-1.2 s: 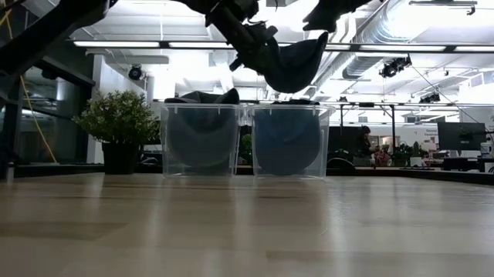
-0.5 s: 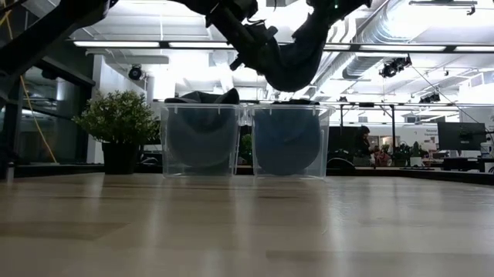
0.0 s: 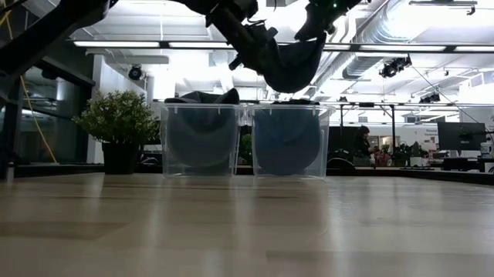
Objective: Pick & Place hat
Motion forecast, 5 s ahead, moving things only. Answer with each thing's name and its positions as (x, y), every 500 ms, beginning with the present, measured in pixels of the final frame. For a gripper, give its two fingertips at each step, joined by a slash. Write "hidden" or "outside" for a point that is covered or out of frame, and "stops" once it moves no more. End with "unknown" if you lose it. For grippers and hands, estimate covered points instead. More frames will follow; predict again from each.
dark baseball cap: (293, 65) (292, 65) (293, 67) (294, 68) (296, 69) (291, 80) (287, 90) (283, 100) (285, 115) (287, 129) (288, 132)
robot's left gripper: (270, 76)/(270, 76) (270, 76)/(270, 76) (269, 76)/(271, 75) (255, 73)/(259, 70) (224, 36)/(229, 33) (217, 40)/(222, 37) (213, 41)/(217, 40) stops
robot's right gripper: (294, 37)/(299, 39) (289, 55)/(293, 60) (289, 55)/(289, 55) (290, 57)/(290, 57) (287, 39)/(287, 39) (282, 28)/(282, 28) (276, 43)/(276, 43) (274, 73)/(274, 73) (278, 104)/(278, 104) (281, 103)/(282, 104) (286, 66)/(292, 72)

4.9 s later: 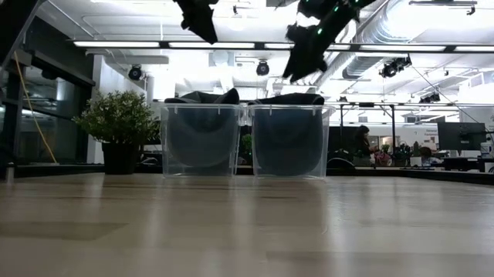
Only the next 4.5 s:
robot's left gripper: (213, 44)/(216, 42) (211, 42)/(213, 37) (210, 13)/(212, 3) (180, 31)/(182, 17) (143, 70)/(146, 57) (131, 77)/(132, 64) (130, 80)/(131, 68) stops
robot's right gripper: (283, 78)/(289, 83) (309, 19)/(313, 26) (344, 28)/(344, 29) (378, 27)/(378, 27) (398, 46)/(397, 46) (391, 43)/(391, 43) (375, 59)/(375, 59) (374, 70)/(374, 70) stops

